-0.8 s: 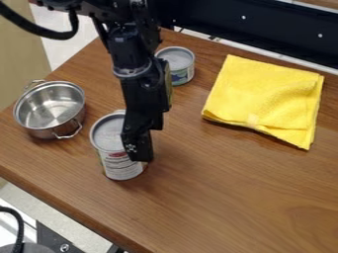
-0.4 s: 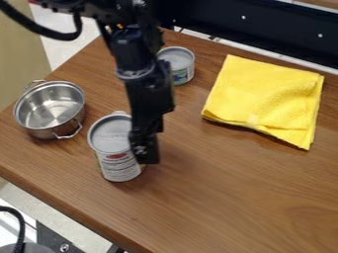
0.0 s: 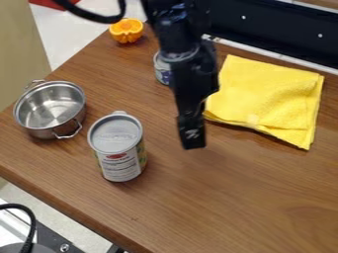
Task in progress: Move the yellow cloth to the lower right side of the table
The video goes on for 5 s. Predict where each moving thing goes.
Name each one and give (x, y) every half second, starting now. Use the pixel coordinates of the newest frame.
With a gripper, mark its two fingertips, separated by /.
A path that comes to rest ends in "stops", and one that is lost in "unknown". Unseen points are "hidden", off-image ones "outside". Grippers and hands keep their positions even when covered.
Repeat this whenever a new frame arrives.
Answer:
yellow cloth: (266, 99) (266, 99) (266, 99) (266, 99) (266, 99) (266, 101) (263, 110) (273, 133) (297, 155) (299, 173) (296, 187)
black robot gripper: (195, 148)/(193, 117) (242, 124)/(219, 102) (252, 97)/(239, 93) (258, 89)/(251, 87) (261, 92)/(254, 91) (262, 97)/(256, 96) (259, 109)/(253, 109) (270, 130)/(264, 129) (298, 150)/(292, 148) (301, 168)/(295, 166) (298, 183)/(291, 181)

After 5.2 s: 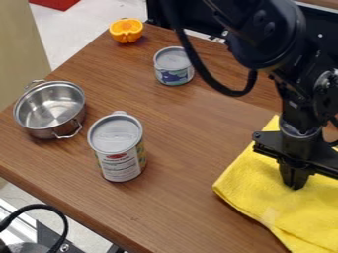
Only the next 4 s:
black robot gripper: (296, 189)/(289, 186) (292, 191)/(285, 188) (299, 181)/(291, 178) (301, 171)/(292, 168) (297, 164)/(289, 162) (294, 158)/(286, 155) (284, 149)/(269, 146) (271, 140)/(250, 136) (259, 131)/(230, 125)

